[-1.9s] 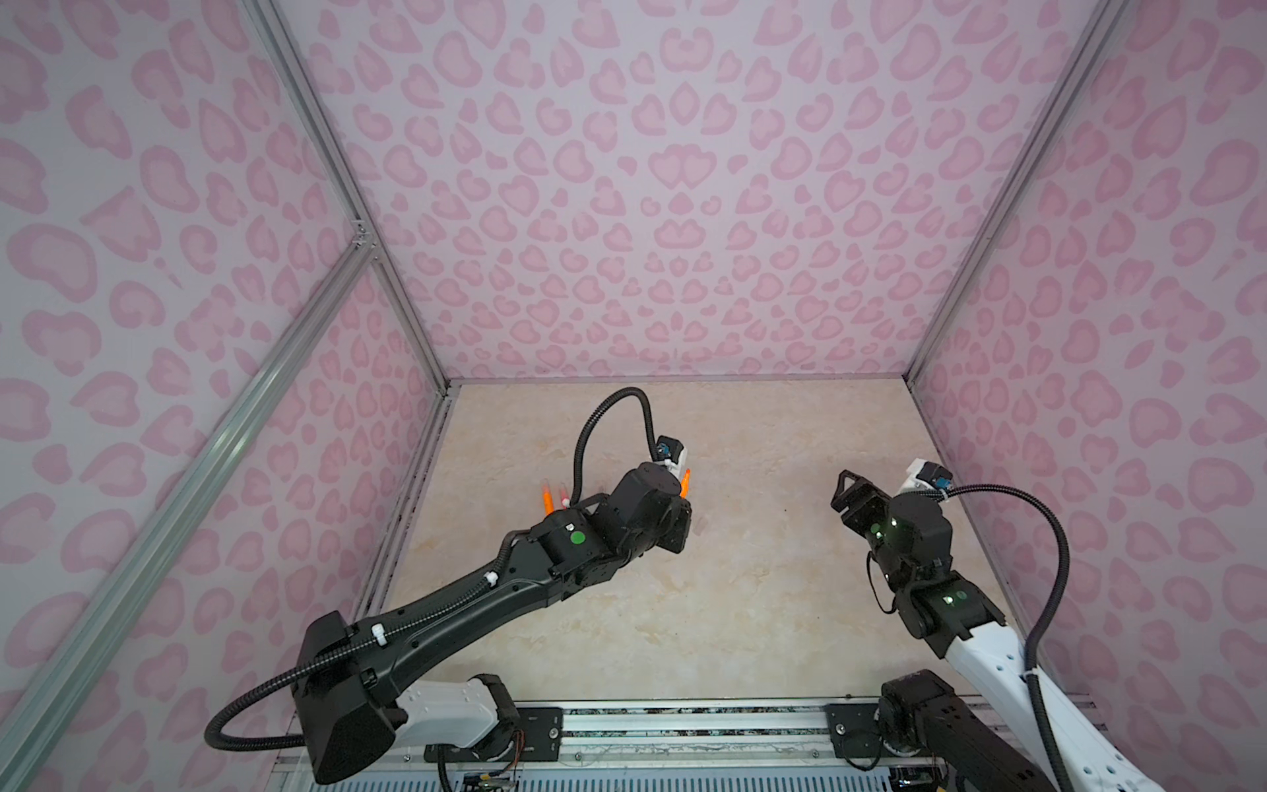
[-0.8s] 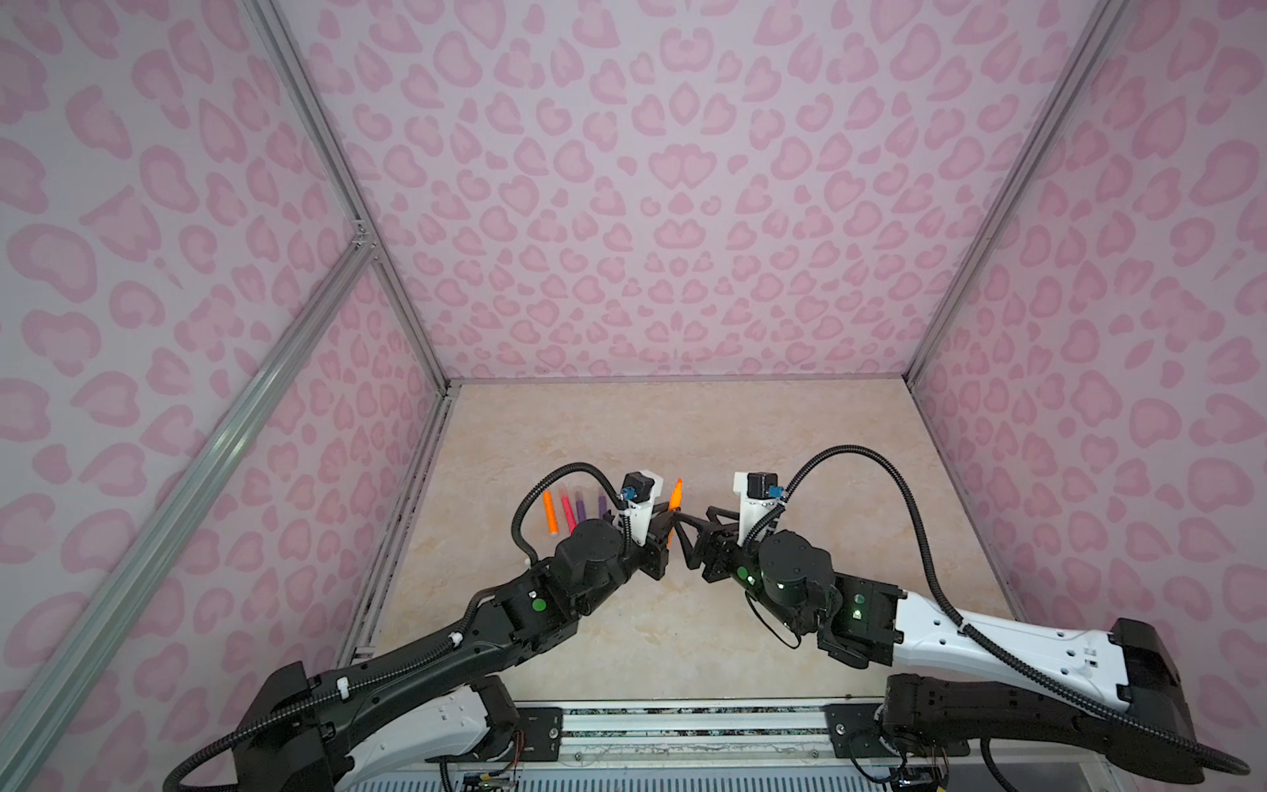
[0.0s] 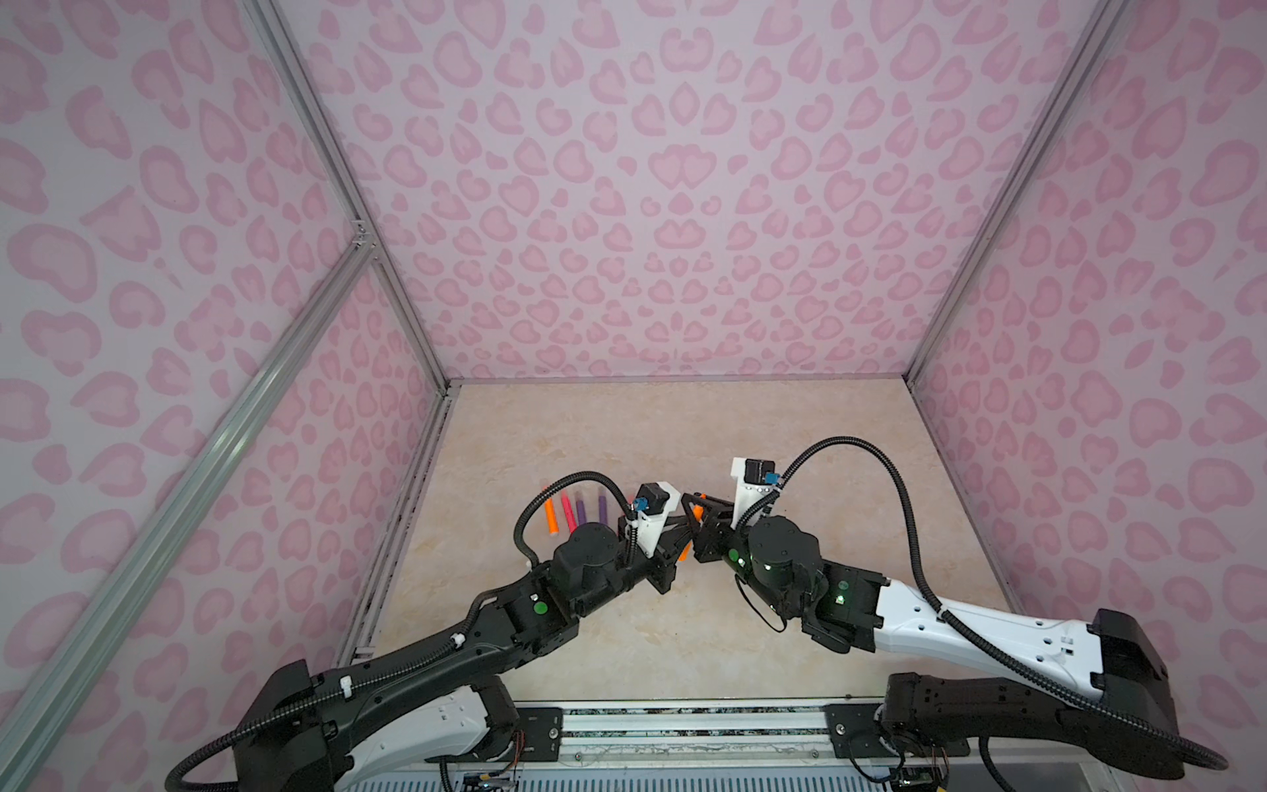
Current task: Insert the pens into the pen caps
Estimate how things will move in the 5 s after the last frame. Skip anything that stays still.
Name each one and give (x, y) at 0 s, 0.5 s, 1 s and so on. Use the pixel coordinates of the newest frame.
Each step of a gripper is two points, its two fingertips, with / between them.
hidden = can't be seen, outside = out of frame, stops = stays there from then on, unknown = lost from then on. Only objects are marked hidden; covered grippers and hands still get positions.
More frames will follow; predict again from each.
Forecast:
orange pen: (689, 535) (686, 535) (684, 535) (681, 533) (671, 522) (608, 491) (618, 491) (624, 491) stops
robot's left gripper: (692, 520)/(698, 525) (694, 521)/(699, 526) (690, 519)/(702, 531) (687, 519)/(697, 528) (684, 518)/(690, 523) (609, 489)/(617, 489) (618, 490)/(626, 491) (623, 491)/(630, 492) stops
robot's right gripper: (684, 496)/(693, 496) (689, 500)/(693, 500) (679, 503)/(684, 503) (676, 502)/(681, 502) (668, 503)/(690, 502) (714, 495)/(746, 500) (697, 504)/(723, 507) (694, 518)/(715, 519) stops

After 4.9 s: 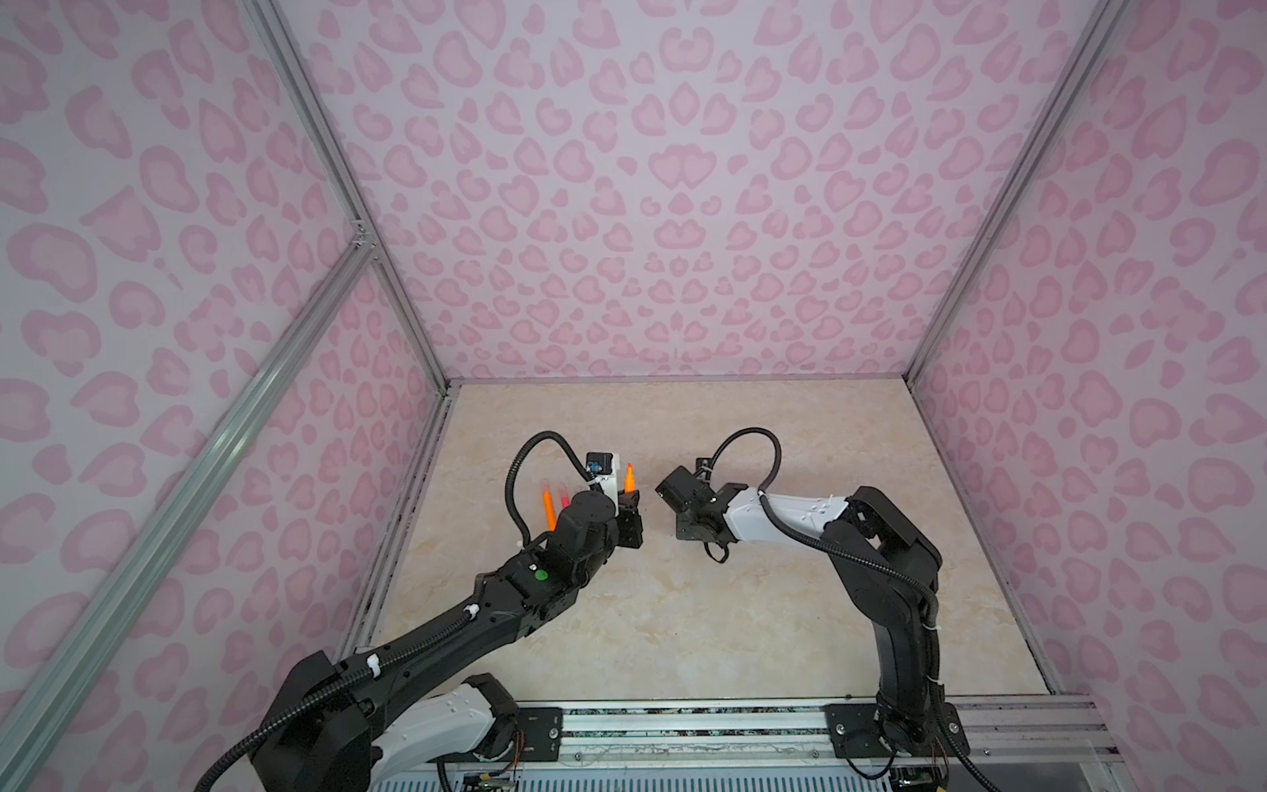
orange pen: (630, 493) (630, 493) (638, 498) (679, 525) (697, 537) stops
translucent pen cap: hidden hidden hidden hidden (744, 467) (722, 476) (715, 479) (710, 495) (700, 501) (699, 491) (708, 468)
robot's left gripper: (630, 493)/(637, 494) (630, 493)/(638, 494) (640, 495)/(647, 496) (689, 520)/(695, 525) (709, 533)/(714, 539) (709, 532)/(714, 538) (705, 528)/(710, 533) stops
robot's right gripper: (695, 520)/(707, 520) (699, 518)/(706, 518) (709, 516)/(714, 516) (748, 480)/(753, 481) (747, 462)/(750, 463) (716, 473)/(720, 473) (714, 477)/(717, 476) (706, 494)/(709, 493) (699, 494)/(702, 493) (692, 501)/(710, 496) (702, 462)/(725, 463)

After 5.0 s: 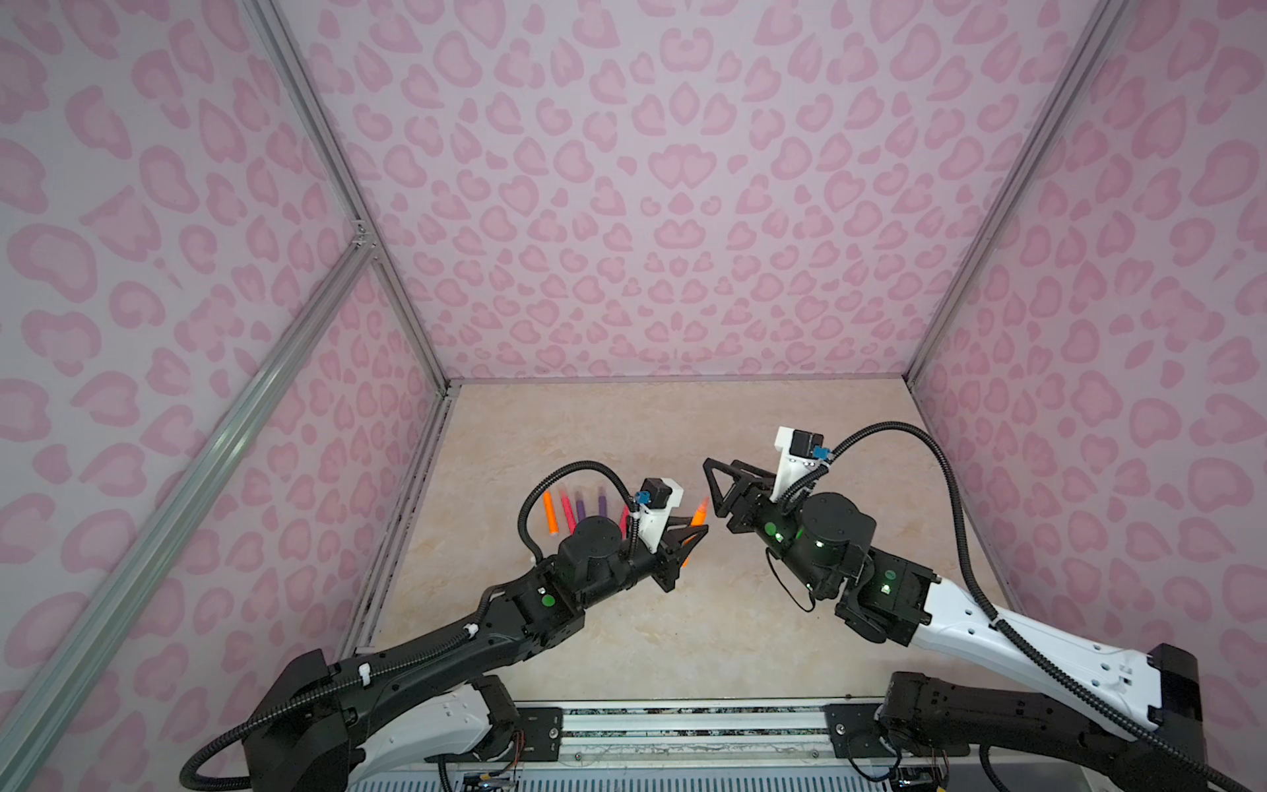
orange pen: (691, 535) (687, 533) (684, 531) (683, 531) (683, 534) (685, 539) (688, 549) (673, 543) (663, 546) (662, 554) (657, 558)
translucent pen cap: (709, 467) (701, 473) (693, 480) (691, 481) (693, 486) (695, 491) (698, 499) (687, 500) (677, 506) (675, 512) (668, 513)
robot's left gripper: (701, 523)/(707, 528) (693, 518)/(699, 523) (693, 518)/(699, 523) (693, 518)/(699, 523) (693, 519)/(699, 523) (693, 527)/(698, 532) (707, 539)/(711, 546) (679, 529)/(685, 535) (667, 529)/(674, 534) (669, 542)/(674, 547) (663, 543)/(668, 548)
robot's right gripper: (706, 461)/(730, 463) (688, 476)/(707, 476) (686, 478)/(700, 478) (684, 477)/(698, 477) (690, 476)/(691, 476) (689, 489)/(692, 489) (697, 500)/(700, 499) (680, 500)/(684, 500) (675, 504)/(679, 505) (668, 512)/(672, 512) (662, 514)/(665, 515)

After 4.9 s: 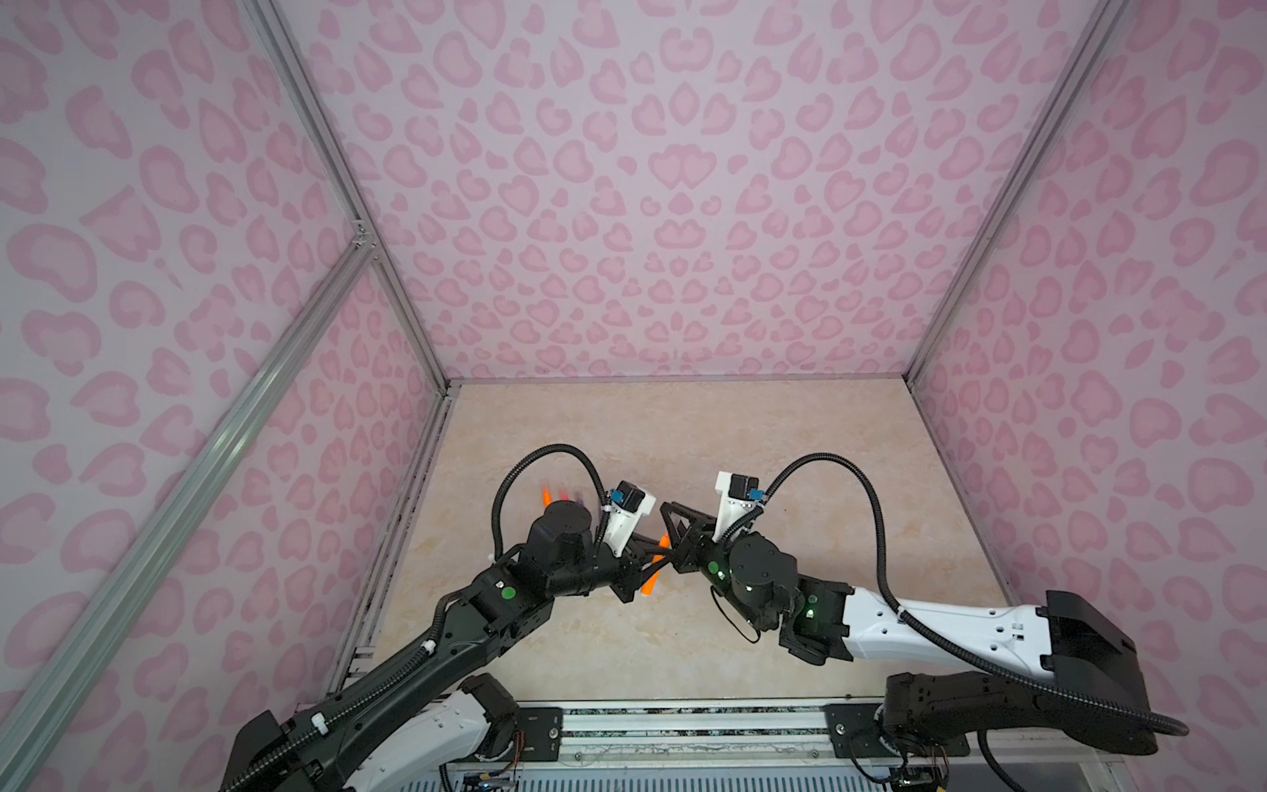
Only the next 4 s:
orange pen: (657, 562) (656, 540) (656, 518) (646, 496) (641, 507) (638, 524) stops
translucent pen cap: (669, 517) (666, 499) (663, 480) (651, 466) hidden hidden (631, 505) stops
robot's left gripper: (666, 544)/(671, 549) (657, 540)/(663, 545) (667, 526)/(673, 531) (647, 480)/(654, 482) (644, 504)/(651, 504) (640, 522)/(646, 522) (594, 498)/(644, 498) (442, 526)/(491, 503) (471, 500)/(522, 490)
robot's right gripper: (662, 512)/(665, 512) (661, 515)/(666, 516) (669, 519)/(684, 520) (743, 482)/(778, 490) (842, 498)/(887, 515) (862, 494)/(908, 515) (869, 462)/(922, 487) (857, 486)/(907, 498) (844, 480)/(896, 489)

